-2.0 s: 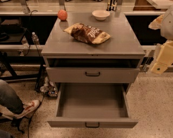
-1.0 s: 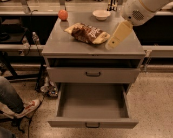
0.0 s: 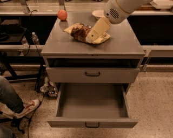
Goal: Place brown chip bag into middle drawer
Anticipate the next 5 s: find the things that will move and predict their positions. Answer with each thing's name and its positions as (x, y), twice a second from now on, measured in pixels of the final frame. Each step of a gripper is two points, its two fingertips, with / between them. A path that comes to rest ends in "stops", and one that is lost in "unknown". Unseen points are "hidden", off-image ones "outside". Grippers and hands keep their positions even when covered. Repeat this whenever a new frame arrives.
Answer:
brown chip bag: (87, 34) (87, 34) (87, 34) (87, 34) (87, 34) (91, 34) (101, 35) (109, 39) (115, 45) (120, 55) (125, 71)
robot gripper: (88, 41)/(105, 15) (83, 41)/(99, 17) (77, 40)/(89, 20) (77, 40)/(88, 23) (79, 40)/(87, 28) (86, 38)/(90, 32) (98, 34)/(103, 30) (107, 36)/(111, 32) (113, 42)/(117, 38) (118, 51)/(123, 48) (124, 68)/(128, 65)

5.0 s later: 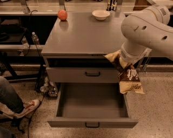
brown chip bag: (125, 71) (125, 72) (131, 81) (132, 98) (132, 102) (128, 103) (121, 104) (114, 104) (107, 102) (104, 103) (106, 104)
robot gripper: (124, 68)/(128, 65) (123, 69)/(127, 66) (128, 79)/(133, 75) (130, 93)/(134, 90) (129, 97)/(134, 94) (127, 99)/(131, 96) (121, 101)/(125, 98) (114, 101)/(118, 98) (106, 98)/(110, 96) (102, 99)/(106, 97) (100, 99)/(109, 97)

